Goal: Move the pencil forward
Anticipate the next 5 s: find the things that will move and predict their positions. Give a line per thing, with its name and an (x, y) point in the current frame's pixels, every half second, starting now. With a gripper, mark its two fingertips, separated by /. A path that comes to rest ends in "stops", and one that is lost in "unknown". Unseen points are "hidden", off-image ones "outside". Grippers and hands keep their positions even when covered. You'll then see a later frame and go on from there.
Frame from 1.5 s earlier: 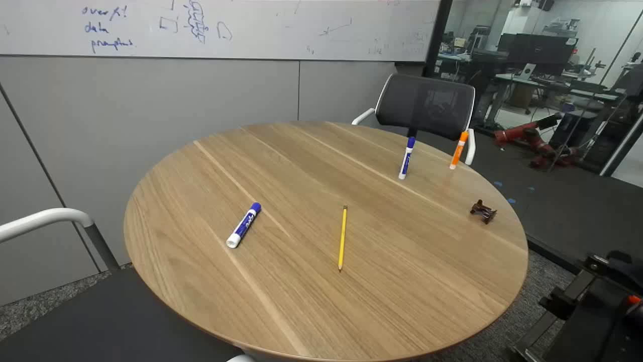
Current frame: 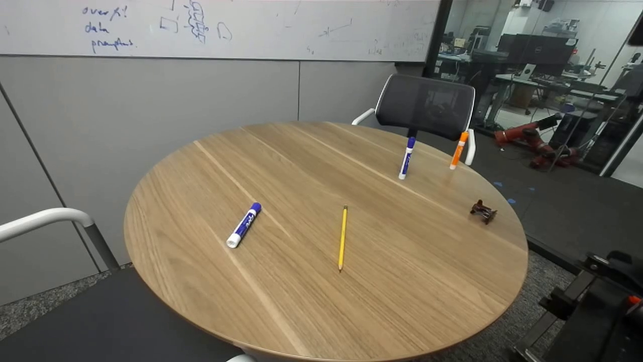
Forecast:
yellow pencil: (343, 238) (343, 238) (343, 238) (343, 238) (343, 238) (343, 238) (349, 237) (372, 228) (473, 231) (509, 218) (476, 232)
gripper: outside (500, 169)/(451, 170) (423, 209)/(376, 210) (389, 216)/(344, 215) (377, 228)/(333, 228) (368, 235)/(339, 234) (347, 234)/(342, 234) (371, 223)/(367, 224) (470, 226)/(465, 227) (510, 214)/(506, 214) (475, 227)/(471, 228)

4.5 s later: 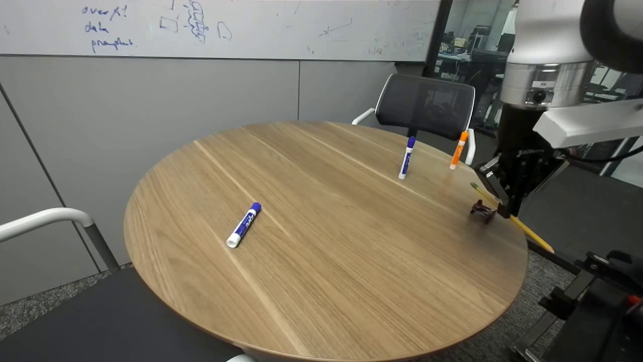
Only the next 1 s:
yellow pencil: (511, 217) (475, 232) (451, 235)
gripper: (509, 214)/(505, 214) (472, 228)/(468, 229) (451, 232)/(448, 233)

